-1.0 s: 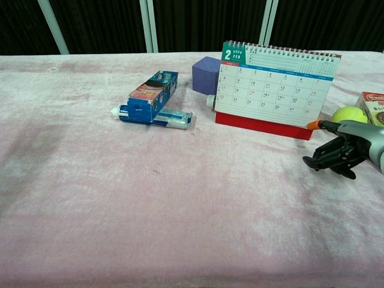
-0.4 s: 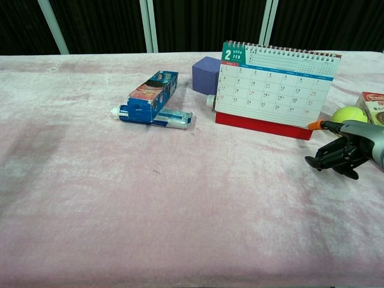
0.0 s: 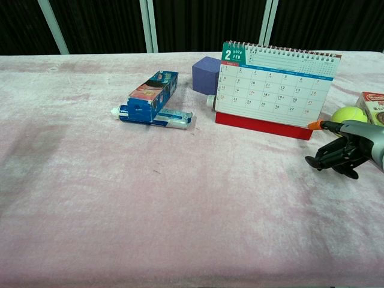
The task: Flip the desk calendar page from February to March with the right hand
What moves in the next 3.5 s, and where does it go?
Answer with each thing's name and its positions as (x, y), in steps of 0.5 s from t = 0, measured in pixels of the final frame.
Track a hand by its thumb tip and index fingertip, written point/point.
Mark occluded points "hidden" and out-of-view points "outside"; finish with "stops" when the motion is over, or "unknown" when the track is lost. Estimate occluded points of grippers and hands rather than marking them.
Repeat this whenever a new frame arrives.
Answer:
February calendar page: (275, 85) (275, 85) (271, 82) (271, 70) (282, 36) (285, 29) (285, 36) hidden
right robot hand: (305, 158)/(308, 127) (305, 157)/(307, 128) (289, 146)/(290, 121) (285, 138)/(283, 111) (291, 109)/(286, 79) (301, 57)/(304, 13) (320, 67)/(315, 10) (332, 82)/(323, 25)

